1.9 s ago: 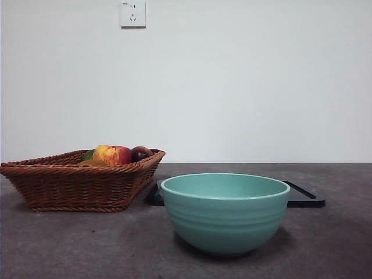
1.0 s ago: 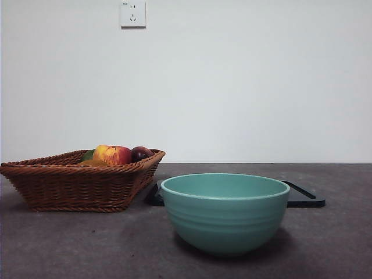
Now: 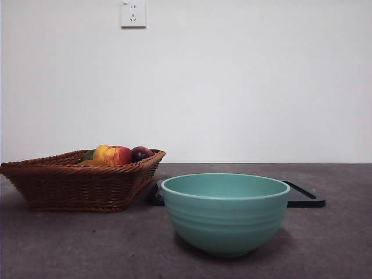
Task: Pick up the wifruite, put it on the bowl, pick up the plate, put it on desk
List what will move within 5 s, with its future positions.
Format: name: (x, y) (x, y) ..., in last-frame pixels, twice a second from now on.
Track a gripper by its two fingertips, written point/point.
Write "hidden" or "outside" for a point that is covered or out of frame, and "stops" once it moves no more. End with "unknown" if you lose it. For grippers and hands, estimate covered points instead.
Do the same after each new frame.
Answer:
brown kiwi fruit: (92, 174) (92, 174) (92, 174) (92, 174) (92, 174) (92, 173) (92, 160) (146, 68) (203, 134) (223, 182) (234, 209)
left gripper: outside outside (47, 63)/(95, 43) (61, 117)/(107, 108) (74, 165)/(117, 163) (81, 174)/(113, 173) (85, 158)/(113, 160) (129, 63)/(171, 56) (189, 126)/(232, 124) (207, 174)/(253, 174) (215, 148)/(261, 139)

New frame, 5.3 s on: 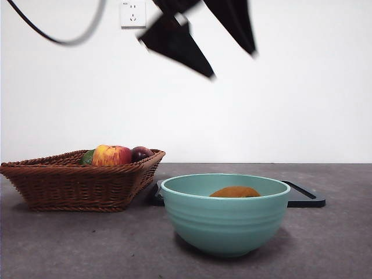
brown kiwi fruit: (234, 209) (234, 209) (234, 209) (234, 209) (234, 209) (236, 208) (234, 203) (228, 159) hidden hidden hidden
teal bowl: (225, 213) (225, 213) (225, 213) (225, 213) (225, 213) (227, 213) (226, 208) (220, 161) (220, 153) (220, 176) (220, 176)
left gripper: (213, 77)/(255, 55) (113, 36)/(142, 2) (48, 61)/(74, 7) stops
right gripper: outside outside outside outside (285, 125)/(318, 149) (260, 184)/(282, 188) (258, 189)/(266, 189) (249, 147)/(256, 147) (245, 142)/(252, 142) (242, 164)/(249, 165) (257, 76)/(283, 84)

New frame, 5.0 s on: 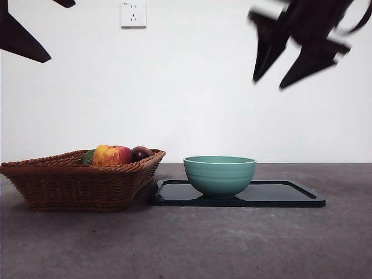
brown kiwi fruit: hidden hidden hidden hidden hidden hidden hidden hidden hidden (220, 163) (169, 1)
left gripper: (49, 60)/(74, 5) (49, 60)/(74, 5) (49, 60)/(74, 5) (49, 60)/(74, 5) (69, 46)/(92, 2) (134, 46)/(157, 17) (188, 92)/(212, 76) (215, 149)/(239, 145) (214, 171)/(236, 169) (211, 161)/(232, 160) (156, 0)/(185, 0)

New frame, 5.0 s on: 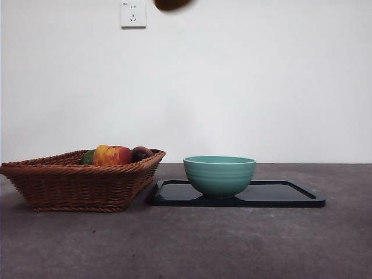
brown kiwi fruit: (173, 0) (73, 21) (79, 126) (83, 168) (84, 172) (83, 175) stops
left gripper: (160, 0)/(189, 0) (54, 13)/(91, 12) (65, 120)/(99, 121) (73, 165)/(105, 165) (69, 158)/(107, 156) (63, 112)/(99, 101) (55, 48)/(87, 10) (43, 48)/(72, 8) (49, 43)/(76, 3) (53, 39)/(79, 0) (55, 38)/(80, 0)
right gripper: outside outside outside outside outside outside outside outside (287, 52)/(318, 74) (267, 97)/(296, 114) (239, 162)/(264, 170)

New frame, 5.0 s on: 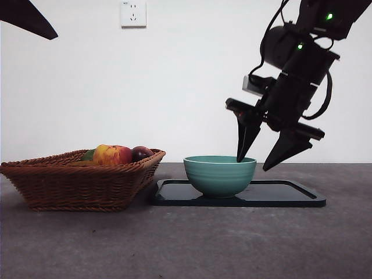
teal bowl: (220, 176) (222, 173) (234, 108) (235, 101) (226, 152) (219, 213) (216, 213) stops
left gripper: (55, 38)/(80, 0) (55, 37)/(80, 0) (68, 24)/(90, 0) (71, 20)/(93, 0) (70, 20)/(93, 0) (70, 20)/(92, 0) (69, 21)/(92, 0) (69, 21)/(92, 0) (69, 21)/(92, 0) (70, 15)/(88, 0) (72, 1)/(78, 0)
right gripper: (238, 162)/(264, 170) (247, 168)/(252, 169) (262, 103)/(269, 105) (265, 88)/(273, 90) (257, 136)/(265, 138) (250, 198)/(259, 199) (242, 192)/(264, 194) (256, 91)/(293, 112) (280, 11)/(313, 59) (289, 13)/(313, 52) (298, 28)/(306, 39)

